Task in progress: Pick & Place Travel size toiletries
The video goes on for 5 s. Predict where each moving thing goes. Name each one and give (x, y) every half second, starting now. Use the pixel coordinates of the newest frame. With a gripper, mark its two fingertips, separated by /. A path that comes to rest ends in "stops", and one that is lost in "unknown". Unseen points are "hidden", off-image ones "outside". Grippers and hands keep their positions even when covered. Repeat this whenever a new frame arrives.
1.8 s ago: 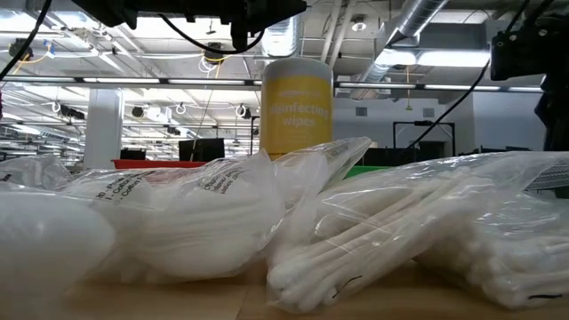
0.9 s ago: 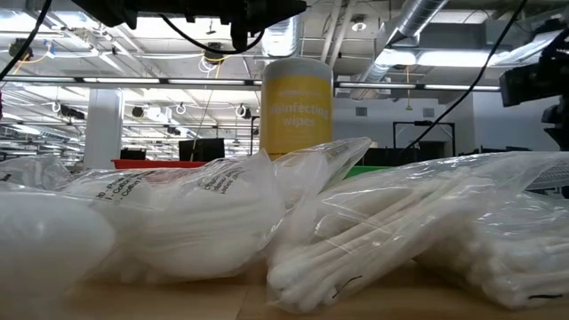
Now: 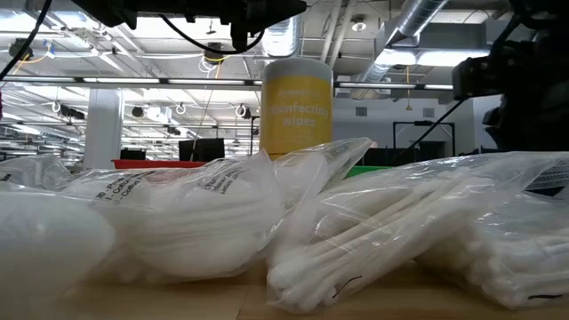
robot's left gripper: (307, 4)/outside (306, 6)/outside (306, 6)/outside (306, 6)/outside (306, 6)/outside (306, 6)/outside (307, 5)/outside outside outside outside outside
robot's right gripper: (522, 205)/(500, 196) (527, 242)/(498, 224) (528, 242)/(507, 230) (531, 218)/(507, 208) (519, 148)/(490, 146) (456, 73)/(436, 74) (421, 2)/(410, 10) outside outside outside outside

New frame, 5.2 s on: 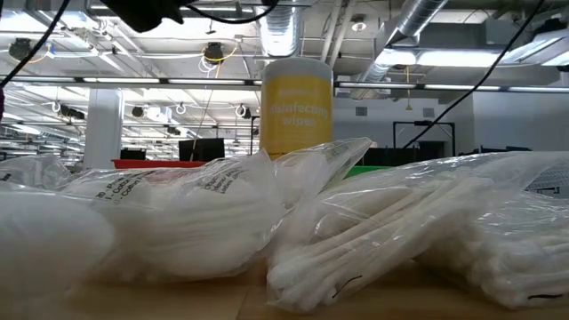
small dark toiletry container: hidden hidden hidden hidden hidden (293, 5) (248, 42) (230, 104) (227, 136) (226, 156) (226, 156)
robot's left gripper: outside outside outside outside outside outside (246, 26)/(253, 15) (234, 97)/(244, 91) (233, 140)/(244, 138) (231, 161)/(242, 160) (230, 161)/(244, 160)
robot's right gripper: outside outside outside outside outside/(363, 7) (384, 12)/(376, 22) (392, 37)/(383, 43) stops

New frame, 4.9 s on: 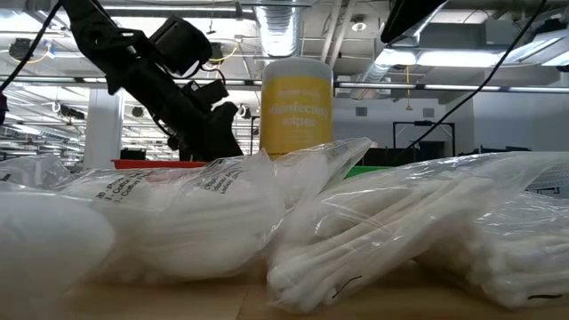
robot's left gripper: (230, 162)/(244, 160) (232, 151)/(245, 149) (230, 122)/(242, 120) (220, 137)/(231, 135) (215, 143)/(224, 142) (209, 152)/(216, 152) (206, 183)/(211, 185) (216, 199)/(219, 201) (216, 197)/(219, 199) (211, 200)/(213, 203) (211, 201)/(211, 203)
robot's right gripper: (391, 37)/(384, 43) (391, 38)/(384, 43) (391, 38)/(384, 43) (390, 38)/(384, 43) (391, 38)/(384, 43) (391, 38)/(384, 43) (391, 38)/(384, 43) (389, 37)/(383, 42) (387, 40)/(380, 45) (389, 67)/(381, 68) (389, 70)/(381, 72)

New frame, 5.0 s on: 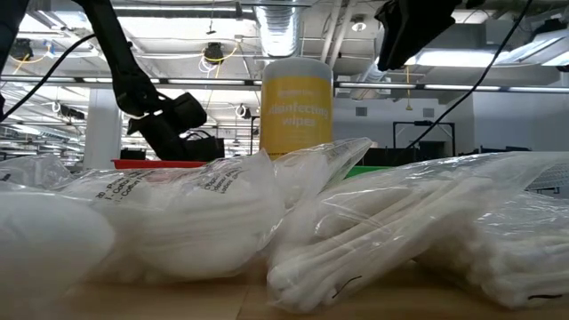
metal nail clipper: hidden hidden hidden (220, 132) (228, 86) (243, 31) hidden hidden hidden hidden hidden
robot's left gripper: (211, 201)/(211, 203) (205, 198)/(206, 199) (207, 175)/(208, 175) (214, 134)/(215, 134) (220, 88)/(220, 87) (231, 38)/(231, 36) outside outside outside outside outside
robot's right gripper: (389, 70)/(381, 72) (389, 70)/(381, 71) (389, 70)/(381, 71) (381, 65)/(374, 67) (353, 44)/(350, 49) (320, 8)/(319, 17) outside outside outside outside outside

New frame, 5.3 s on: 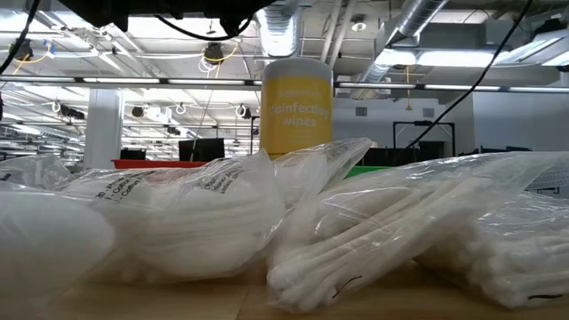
metal nail clipper: (291, 6) (340, 44) (369, 89) (397, 135) (391, 151) (386, 158) hidden hidden hidden hidden hidden
robot's left gripper: outside outside outside outside (287, 13)/(288, 4) (287, 17)/(288, 9) (286, 19)/(288, 11) (275, 39)/(278, 34) (248, 77)/(253, 73) (237, 111)/(244, 108) (238, 154)/(245, 151)
robot's right gripper: outside (352, 29)/(351, 31) (385, 81)/(385, 82) (404, 118)/(403, 120) (398, 141)/(398, 143) (392, 143)/(392, 145) (385, 156)/(386, 159) (383, 144)/(385, 150) (373, 130)/(374, 135) stops

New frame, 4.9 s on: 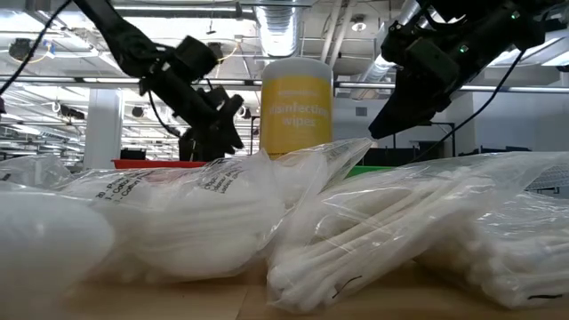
robot's left gripper: (236, 151)/(243, 147) (245, 168)/(254, 165) (245, 188)/(254, 186) (246, 192)/(255, 189) (250, 189)/(259, 186) (249, 191)/(258, 188) (250, 195)/(259, 193) (251, 201)/(260, 200) (249, 202)/(251, 202) (245, 183)/(247, 183) (246, 131)/(249, 130)

